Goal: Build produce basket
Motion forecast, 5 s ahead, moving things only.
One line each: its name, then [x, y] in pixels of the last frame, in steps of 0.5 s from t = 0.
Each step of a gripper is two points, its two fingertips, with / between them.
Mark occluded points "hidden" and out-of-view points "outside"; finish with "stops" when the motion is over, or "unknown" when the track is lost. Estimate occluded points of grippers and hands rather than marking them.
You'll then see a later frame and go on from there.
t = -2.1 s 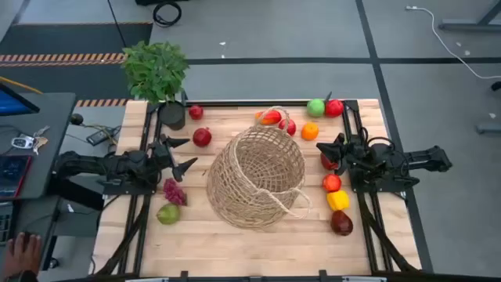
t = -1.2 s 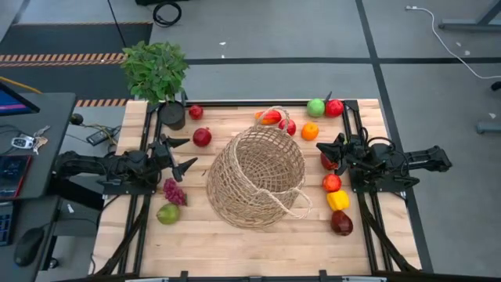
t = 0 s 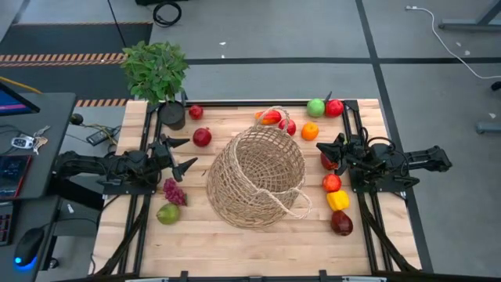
robot's right gripper: [316, 145]/[316, 144] [333, 124]/[333, 124] [334, 129]/[334, 128] [325, 135]/[325, 135] [326, 142]/[326, 142] [330, 147]/[331, 146] [326, 156]/[333, 149] [324, 170]/[333, 158] [330, 182]/[338, 168] [328, 186]/[338, 173] [320, 181]/[333, 173]

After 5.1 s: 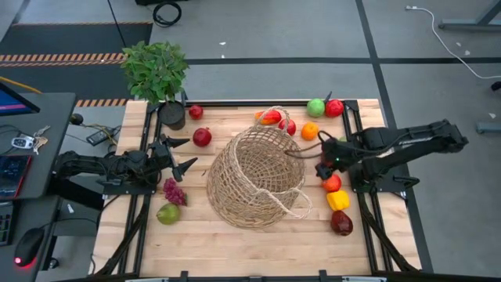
orange: [310, 131] [310, 131] [310, 131] [310, 131] [310, 131] [310, 131] [311, 131] [311, 132] [311, 124] [308, 101] [305, 88]
robot's right gripper: [317, 174]/[332, 168] [314, 154]/[331, 150] [313, 150]/[330, 145] [311, 132]/[325, 126] [306, 120]/[321, 115] [303, 129]/[317, 122] [302, 134]/[315, 126] [304, 138]/[315, 130] [302, 131]/[314, 124] [298, 102]/[308, 99] [304, 86]/[306, 83]

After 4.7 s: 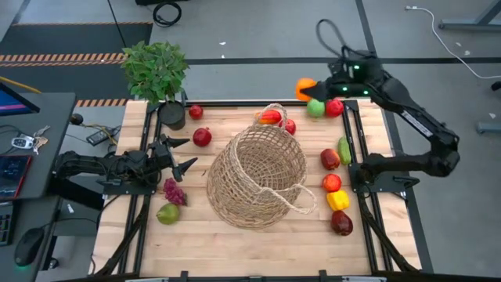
orange: [307, 89] [305, 87] [286, 107] [276, 108] [273, 103] [269, 103] [259, 114] [260, 123] [262, 130] [262, 129] [262, 125]
robot's right gripper: [300, 90]/[306, 88] [300, 89]/[300, 86] [282, 109]/[282, 105] [269, 105]/[266, 109] [274, 103]/[267, 104] [274, 103]/[267, 95] [255, 120]/[253, 107] [261, 137]/[258, 115] [262, 143]/[257, 121] [261, 141]/[260, 118] [258, 146]/[254, 126]

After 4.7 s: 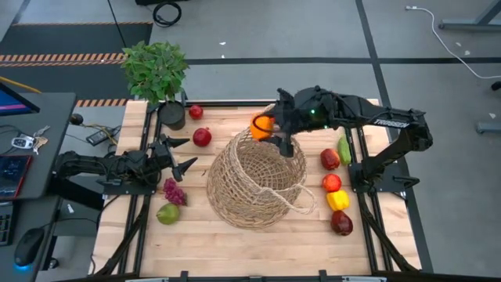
orange: [262, 127] [262, 124] [262, 122] [261, 127] [259, 122] [279, 128] [286, 134] [284, 144] [277, 149] [266, 152] [258, 152]
robot's right gripper: [260, 141]/[260, 120] [260, 143]/[252, 125] [269, 129]/[254, 114] [265, 128]/[256, 125] [255, 125]/[260, 120] [273, 132]/[286, 126] [278, 142]/[292, 134] [279, 149]/[293, 140] [272, 161]/[281, 147] [261, 166]/[269, 151] [255, 162]/[261, 146]

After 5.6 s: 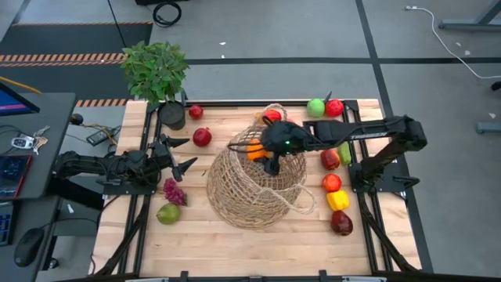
orange: [258, 150] [250, 157] [251, 164] [256, 170] [264, 180] [272, 184] [277, 186] stops
robot's right gripper: [254, 160]/[259, 143] [248, 166]/[250, 148] [252, 174]/[250, 156] [256, 181]/[256, 164] [249, 177]/[249, 158] [252, 160]/[254, 141] [285, 119]/[294, 106] [294, 116]/[304, 107] [285, 123]/[295, 113] [282, 127]/[291, 116] [283, 132]/[291, 121]

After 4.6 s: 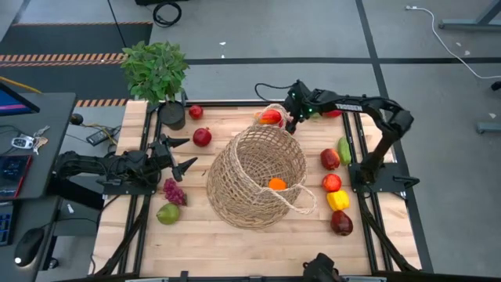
red apple: [287, 128] [290, 126] [295, 117] [299, 106] [301, 98] [301, 108] [301, 130] [289, 143] [276, 150] [271, 161] [272, 167]
robot's right gripper: [281, 129]/[290, 117] [283, 131]/[291, 120] [284, 123]/[294, 114] [288, 110]/[298, 104] [298, 96]/[298, 93] [305, 106]/[295, 106] [308, 128]/[294, 124] [287, 150]/[280, 136] [271, 153]/[269, 139] [270, 170]/[268, 152] [272, 176]/[269, 157]

